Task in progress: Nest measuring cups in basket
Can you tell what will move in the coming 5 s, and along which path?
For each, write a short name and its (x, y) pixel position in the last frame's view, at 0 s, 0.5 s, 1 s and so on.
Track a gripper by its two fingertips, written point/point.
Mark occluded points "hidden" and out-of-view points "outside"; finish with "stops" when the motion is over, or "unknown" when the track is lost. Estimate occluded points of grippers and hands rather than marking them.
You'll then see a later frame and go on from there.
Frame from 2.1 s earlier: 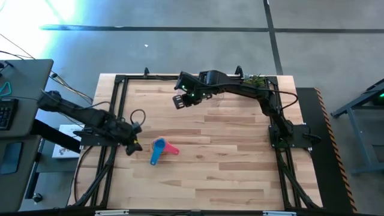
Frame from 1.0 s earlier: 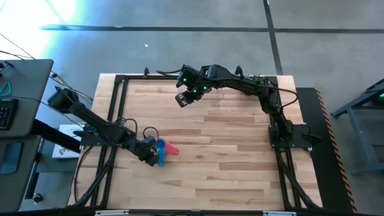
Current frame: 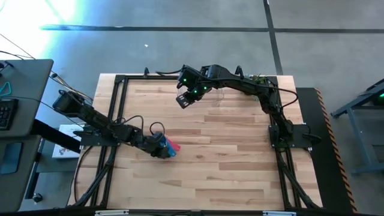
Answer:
robot's left gripper: (169, 157)/(170, 157) (173, 159)/(174, 159) (172, 150)/(172, 151) (162, 133)/(161, 134) (152, 123)/(151, 124) (152, 119)/(151, 120) (152, 120)/(151, 121) (152, 120)/(151, 121) (152, 120)/(151, 121) (152, 120)/(151, 121) (149, 121)/(148, 122)
robot's right gripper: (187, 102)/(189, 101) (187, 103)/(188, 102) (185, 116)/(187, 115) (170, 132)/(171, 131) (151, 144)/(152, 143) (155, 161)/(157, 161) (163, 165)/(165, 164) (169, 158)/(171, 158) (170, 154)/(172, 154) (173, 153)/(175, 153) (173, 152)/(176, 151)

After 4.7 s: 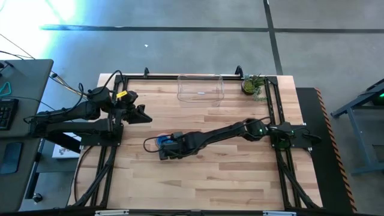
robot's left gripper: (152, 120)/(151, 121) (145, 120)/(144, 122) (147, 118)/(145, 119) (127, 116)/(125, 119) (128, 120)/(127, 122) (137, 118)/(136, 120) (145, 118)/(144, 120) (151, 115)/(151, 117) stops
robot's right gripper: (173, 154)/(175, 154) (173, 148)/(175, 148) (184, 139)/(186, 138) (187, 138)/(189, 136) (186, 136)/(187, 134) (187, 136)/(188, 134) (189, 137)/(191, 135) (190, 138)/(192, 136) (187, 138)/(189, 136) (180, 135)/(182, 133) (172, 140)/(175, 131)

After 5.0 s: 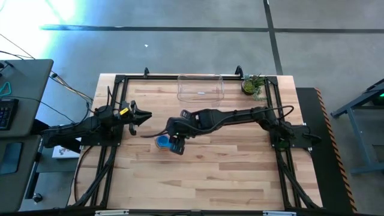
robot's right gripper: (172, 140)/(175, 131) (170, 144)/(174, 131) (171, 142)/(177, 128) (172, 151)/(177, 137) (171, 152)/(177, 138) (173, 153)/(178, 139) (172, 151)/(177, 139) (174, 148)/(178, 138) (174, 147)/(177, 140) stops

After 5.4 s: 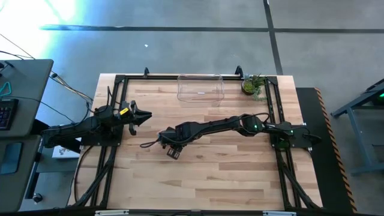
blue measuring cup: (169, 140) (170, 140) (171, 136) (171, 133) hidden hidden (193, 83) (196, 85) (197, 89) (199, 91) (201, 92)
nested pink, orange and yellow measuring cups: (169, 140) (169, 140) (170, 137) (170, 134) hidden hidden (191, 85) (195, 87) (196, 91) (198, 94) (199, 95)
robot's right gripper: (177, 145)/(179, 140) (178, 145)/(180, 141) (178, 144)/(180, 140) (178, 140)/(181, 136) (183, 126)/(186, 121) (190, 107)/(193, 103) (198, 89)/(201, 85) (202, 89)/(205, 85) (203, 96)/(205, 93) (205, 98)/(207, 94) (205, 99)/(208, 93)

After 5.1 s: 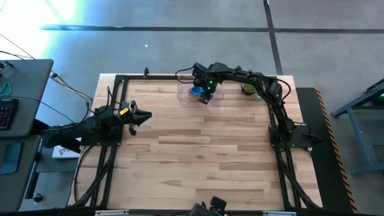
robot's right gripper: (205, 99)/(208, 93) (203, 92)/(207, 86) (200, 80)/(204, 74) (220, 105)/(221, 98) (234, 126)/(234, 118) (237, 133)/(237, 125) stops

